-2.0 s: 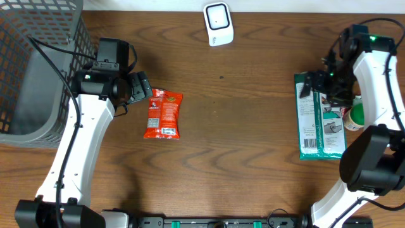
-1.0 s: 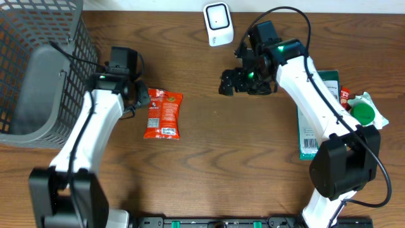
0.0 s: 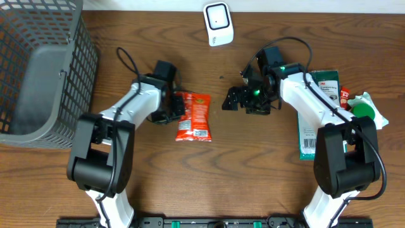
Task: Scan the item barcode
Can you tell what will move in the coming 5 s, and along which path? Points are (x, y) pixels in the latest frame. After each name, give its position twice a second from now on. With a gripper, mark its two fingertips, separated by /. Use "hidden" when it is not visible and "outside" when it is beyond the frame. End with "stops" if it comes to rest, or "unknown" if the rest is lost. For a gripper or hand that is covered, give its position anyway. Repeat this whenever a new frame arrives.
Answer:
red snack packet: (194, 117) (211, 120) (218, 121) (219, 121) (220, 122) (220, 123) (221, 126) (223, 126) (224, 128) (227, 135) (232, 138)
robot's left gripper: (176, 118)/(179, 118) (196, 123)/(200, 123) (200, 121)/(204, 121) (204, 122)/(207, 122) (203, 122)/(208, 123) (199, 112)/(207, 112) (209, 133)/(216, 134) (207, 141)/(214, 142) (201, 138)/(208, 140) (205, 118)/(212, 120) (200, 113)/(209, 114)
robot's right gripper: (223, 107)/(245, 111) (221, 112)/(239, 115) (217, 112)/(233, 112) (215, 114)/(229, 114) (221, 114)/(223, 115) (228, 118)/(229, 118) (228, 123)/(238, 130) (239, 106)/(239, 106) (228, 119)/(228, 119) (238, 148)/(238, 148) (227, 135)/(240, 137)

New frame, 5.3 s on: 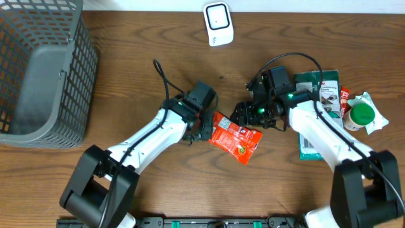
robot's left gripper: (197, 134)/(206, 135) (201, 135)/(210, 135) (192, 122)/(201, 122) (192, 135)/(199, 135) (208, 147)/(215, 148) (198, 136)/(204, 137) (208, 124)/(214, 125) (210, 134)/(216, 134) (210, 135)/(217, 136) (209, 136)/(215, 137) (196, 117)/(203, 117)
robot's right gripper: (231, 118)/(248, 119) (237, 118)/(254, 117) (237, 134)/(251, 135) (234, 118)/(248, 118) (238, 123)/(249, 124) (235, 136)/(247, 137) (243, 126)/(256, 128) (242, 128)/(255, 130) (234, 135)/(243, 136) (225, 143)/(227, 143) (228, 143)/(230, 143)

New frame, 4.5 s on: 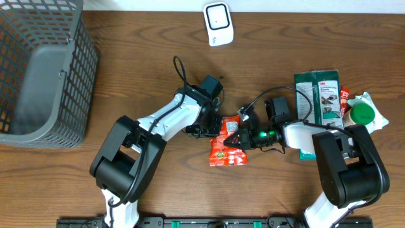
red snack packet: (228, 141) (229, 142) (256, 102) (266, 61) (256, 37) hidden (235, 19) (229, 24) (229, 32) (304, 52) (317, 76)
robot's left gripper: (209, 136)/(215, 137) (196, 117)/(203, 117) (137, 98)/(153, 93) (125, 87)/(151, 78) stops
robot's right gripper: (225, 143)/(227, 143) (228, 143)/(230, 143) (252, 99)/(255, 98) (262, 59)/(265, 57) (250, 32)/(253, 29) (240, 5)/(242, 2) (236, 16)/(237, 13) (231, 25)/(232, 23) (230, 30)/(231, 28) (272, 38)/(276, 36) (323, 74)/(326, 74)

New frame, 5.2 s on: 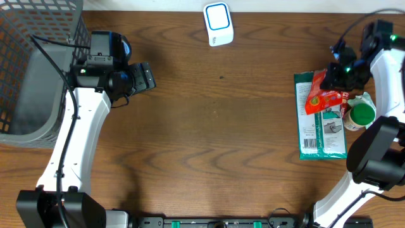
red snack packet: (325, 92) (320, 96) (315, 100) (311, 103) stops
robot's right gripper: (322, 88)/(325, 88) (309, 93)/(336, 99) (313, 88)/(341, 93) (313, 88)/(341, 93) (313, 87)/(341, 92) (334, 72)/(375, 71) (319, 145)/(373, 119) (310, 169)/(361, 150) (293, 131)/(339, 119) (291, 126)/(327, 125) (289, 129)/(324, 129)

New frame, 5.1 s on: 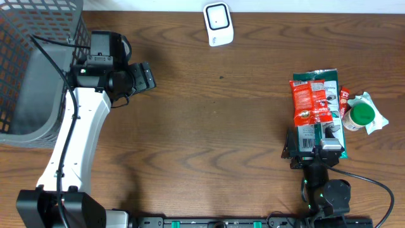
robot's left gripper: (125, 87)/(152, 78) (125, 87)/(152, 78) (111, 78)/(141, 70) (77, 131)/(114, 123) (83, 154)/(116, 149) (79, 121)/(114, 124) (105, 120)/(133, 120) (116, 129)/(144, 129) stops

